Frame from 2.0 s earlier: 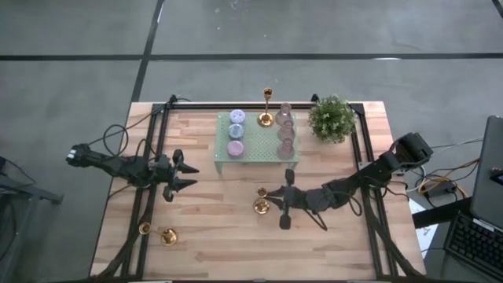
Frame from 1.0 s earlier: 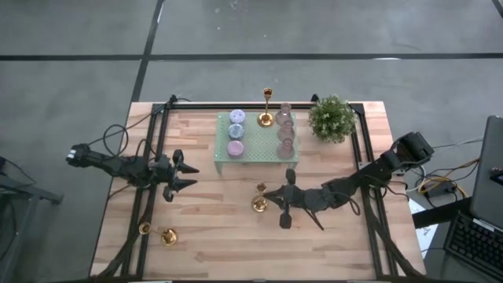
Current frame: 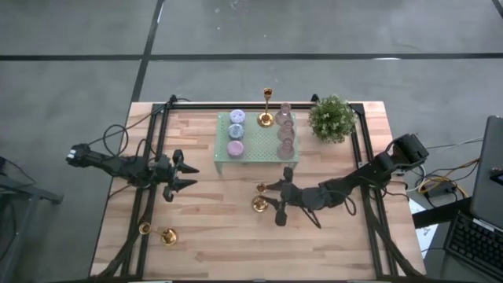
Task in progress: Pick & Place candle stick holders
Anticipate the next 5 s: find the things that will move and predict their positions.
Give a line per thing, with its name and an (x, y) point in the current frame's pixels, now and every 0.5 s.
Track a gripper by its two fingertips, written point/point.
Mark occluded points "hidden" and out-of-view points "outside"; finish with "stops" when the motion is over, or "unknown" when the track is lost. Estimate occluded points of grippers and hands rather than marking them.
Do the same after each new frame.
gold candlestick holder: (260, 200) (260, 198) (258, 193) (261, 172) (263, 139) (262, 124) (263, 122) stops
robot's right gripper: (258, 195)/(260, 187) (259, 191)/(259, 189) (258, 188)/(258, 187) (265, 166)/(265, 166) (266, 128)/(266, 128) (262, 113)/(263, 113) (264, 111)/(264, 111) (265, 110)/(266, 109) (266, 109)/(266, 109) (262, 113)/(266, 110) (262, 118)/(267, 113)

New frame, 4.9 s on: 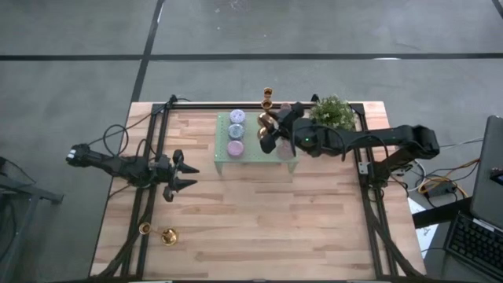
robot's left gripper: (199, 173)/(198, 182) (199, 173)/(198, 182) (199, 173)/(198, 182) (199, 173)/(198, 182) (199, 173)/(198, 182) (199, 173)/(198, 183) (199, 171)/(198, 180) (199, 187)/(195, 195) (175, 215)/(165, 222) (158, 227)/(147, 230) (157, 228)/(146, 230)
robot's right gripper: (261, 118)/(266, 113) (266, 121)/(272, 115) (265, 134)/(271, 126) (261, 160)/(266, 151) (244, 210)/(244, 199) (256, 199)/(256, 198) (285, 196)/(285, 196) (295, 189)/(295, 189) stops

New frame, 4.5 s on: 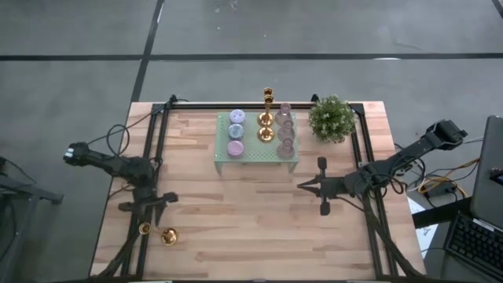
gold candlestick holder: (160, 233) (160, 233) (160, 233) (160, 233) (160, 233) (160, 233) (161, 233) (165, 231) (180, 225) (202, 215) (224, 202)
robot's left gripper: (158, 227)/(147, 230) (157, 228)/(146, 230) (158, 230)/(147, 232) (161, 235)/(149, 237) (163, 235)/(152, 238) (166, 233)/(155, 237) (161, 239)/(154, 241) (162, 238)/(161, 239) (180, 227)/(180, 228) (199, 213)/(198, 214) (232, 203)/(232, 204)

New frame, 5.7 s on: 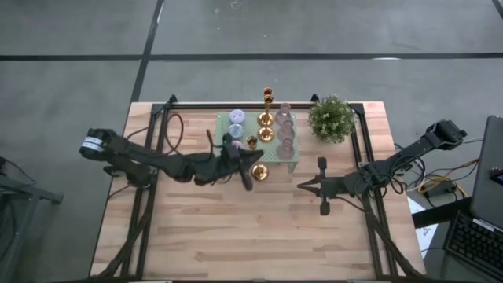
gold candlestick holder: (256, 160) (263, 145) (265, 140) stops
robot's left gripper: (261, 151)/(262, 151) (270, 131)/(271, 132) (271, 127)/(271, 127) (271, 128)/(272, 128) (270, 126)/(273, 131) (266, 132)/(270, 137) (261, 137)/(264, 142) (249, 167)/(252, 173) (225, 181)/(225, 181) (205, 175)/(205, 175) (198, 175)/(198, 175)

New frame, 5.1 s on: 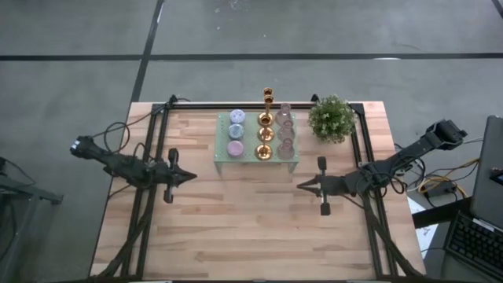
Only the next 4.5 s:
robot's right gripper: (297, 186)/(297, 186) (294, 192)/(294, 192) (288, 195)/(288, 195) (306, 183)/(306, 183) (322, 178)/(322, 178) stops

